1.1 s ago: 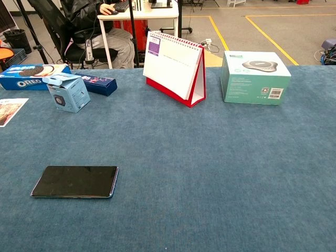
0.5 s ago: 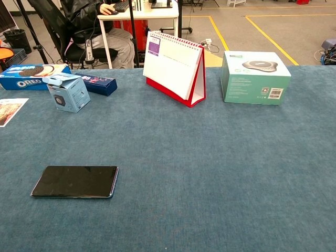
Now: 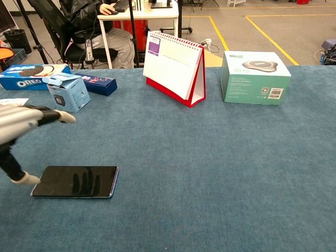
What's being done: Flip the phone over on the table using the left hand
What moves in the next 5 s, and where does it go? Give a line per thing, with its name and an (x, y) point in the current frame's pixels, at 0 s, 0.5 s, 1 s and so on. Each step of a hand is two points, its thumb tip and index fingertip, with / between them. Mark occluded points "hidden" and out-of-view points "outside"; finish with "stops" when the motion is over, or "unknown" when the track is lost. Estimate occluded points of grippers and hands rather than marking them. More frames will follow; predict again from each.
light blue smartphone: (75, 182) (75, 182) (75, 182) (75, 182) (74, 175) (86, 152) (102, 123) (89, 125) (71, 150) (63, 180) (63, 180)
five-fingered robot hand: (40, 181)/(75, 121) (81, 205)/(117, 150) (90, 208)/(128, 157) (88, 205)/(122, 159) (86, 194)/(113, 158) (95, 161)/(112, 122) (98, 113)/(106, 81) (78, 106)/(90, 83) (76, 130)/(88, 100) (52, 113)/(63, 77) outside

